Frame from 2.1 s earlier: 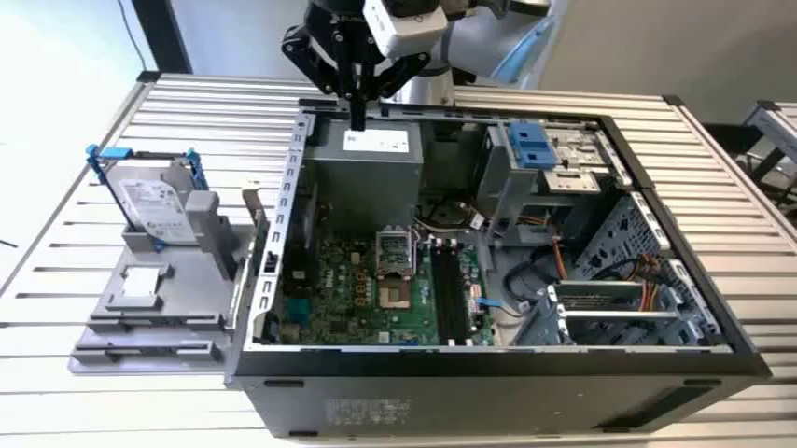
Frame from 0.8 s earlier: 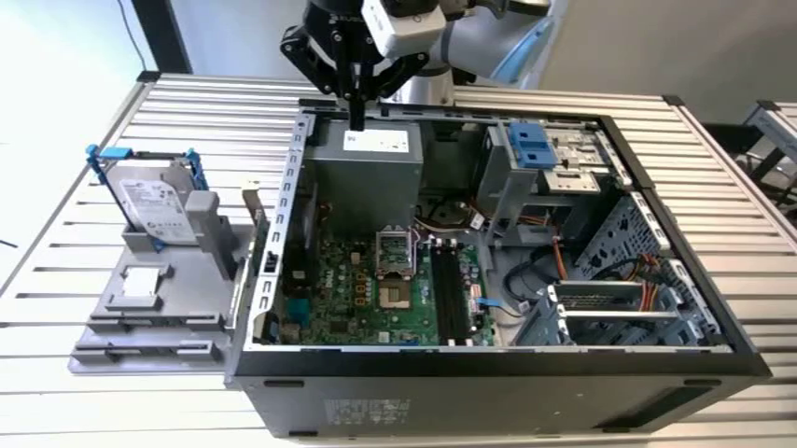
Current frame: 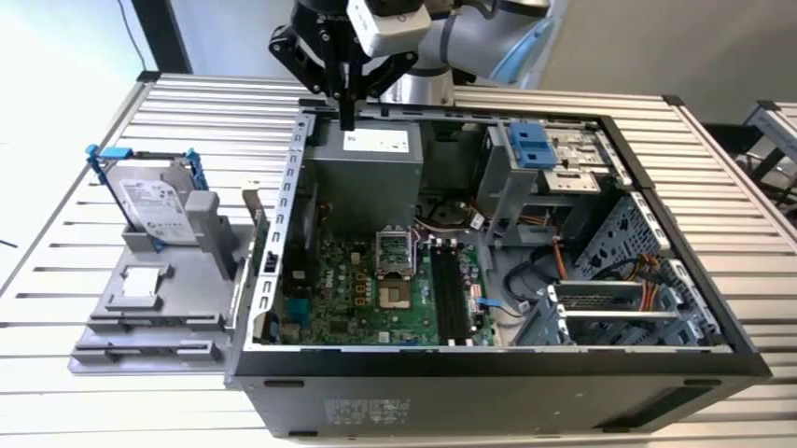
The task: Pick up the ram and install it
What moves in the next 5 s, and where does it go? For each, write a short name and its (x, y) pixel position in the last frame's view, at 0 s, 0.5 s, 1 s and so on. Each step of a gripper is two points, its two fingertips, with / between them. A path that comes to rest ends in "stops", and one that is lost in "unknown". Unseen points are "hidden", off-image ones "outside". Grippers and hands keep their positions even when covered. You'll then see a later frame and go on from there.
gripper: (350, 126)/(350, 126) (343, 126)/(343, 126) (338, 125)/(338, 125) (331, 125)/(331, 125) (322, 125)/(322, 125) (313, 124)/(313, 124) (303, 124)/(303, 124) (288, 124)/(288, 124) (273, 123)/(273, 123) (261, 123)/(261, 123) (246, 122)/(246, 122)

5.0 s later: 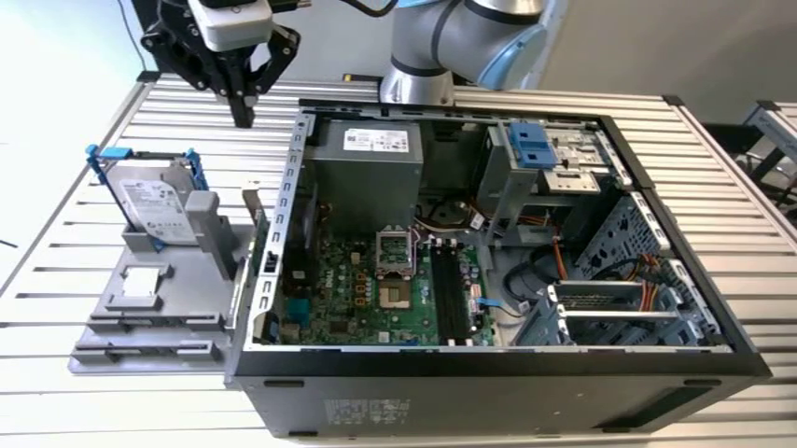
gripper: (246, 122)/(246, 122) (226, 121)/(226, 121) (207, 120)/(207, 120) (191, 120)/(191, 120) (177, 119)/(177, 119) (161, 119)/(161, 119) (144, 118)/(144, 118) (131, 118)/(131, 118) stops

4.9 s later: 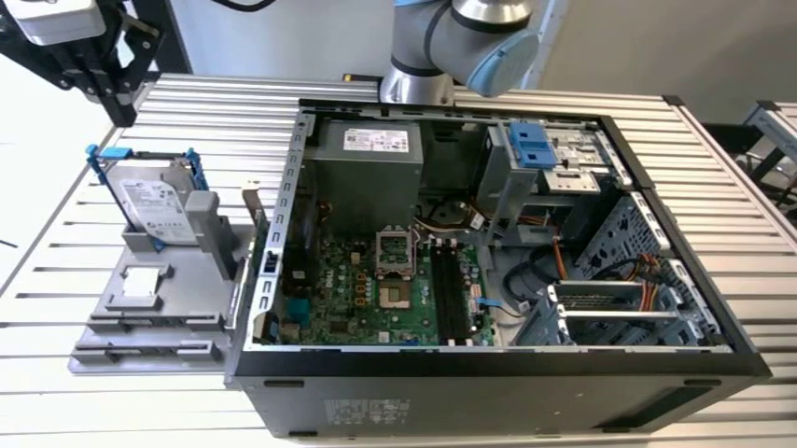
gripper: (129, 119)/(129, 119) (124, 126)/(124, 126) (119, 134)/(119, 134) (114, 142)/(114, 142) (109, 151)/(109, 151) (104, 159)/(104, 159) (98, 168)/(98, 168) (93, 178)/(93, 178) (87, 187)/(87, 187) (81, 197)/(81, 197) (70, 215)/(70, 215)

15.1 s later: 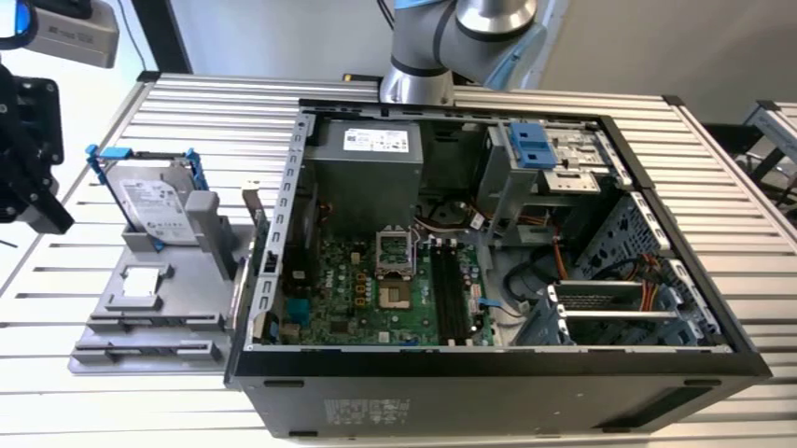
gripper: (59, 225)/(59, 225) (59, 225)/(59, 225) (59, 225)/(59, 225) (59, 225)/(59, 225) (58, 225)/(58, 225) (58, 226)/(58, 226) (67, 174)/(27, 263) stops

